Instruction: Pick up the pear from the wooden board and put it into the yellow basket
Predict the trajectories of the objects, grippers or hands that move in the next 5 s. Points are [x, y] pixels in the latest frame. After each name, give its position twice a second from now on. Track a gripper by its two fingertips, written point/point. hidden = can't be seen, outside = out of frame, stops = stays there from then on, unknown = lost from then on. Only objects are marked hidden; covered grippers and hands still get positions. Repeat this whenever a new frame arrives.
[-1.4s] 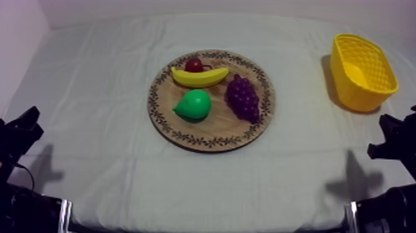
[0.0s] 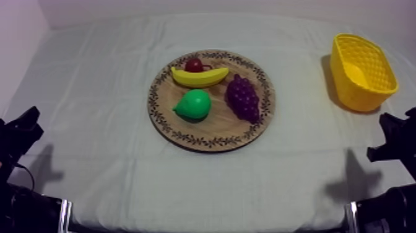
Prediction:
green toy pear: [194, 105] [194, 105] [194, 105] [194, 105] [194, 105] [194, 105] [194, 105] [194, 105] [194, 105] [194, 107] [202, 99]
robot's right gripper: [377, 115]/[378, 115] [389, 90]/[389, 90] [393, 14]/[393, 14] outside [277, 1]/[278, 1] [233, 57]/[239, 47] [211, 81]/[231, 47] [194, 102]/[213, 71] [187, 120]/[203, 91] [188, 124]/[201, 101] [199, 115]/[212, 93]

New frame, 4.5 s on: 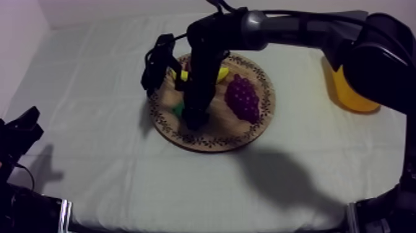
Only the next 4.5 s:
green toy pear: [194, 107] [202, 99] [266, 34] [305, 46] [343, 58] [365, 66] [361, 67] [357, 68] stops
robot's right gripper: [188, 124]/[201, 101] [199, 115]/[212, 93] [257, 55]/[277, 38] [340, 22]/[363, 20] [359, 46]/[382, 50] [360, 45]/[390, 53] [393, 22]/outside outside [405, 82]/[408, 83] [383, 118]/[384, 118]

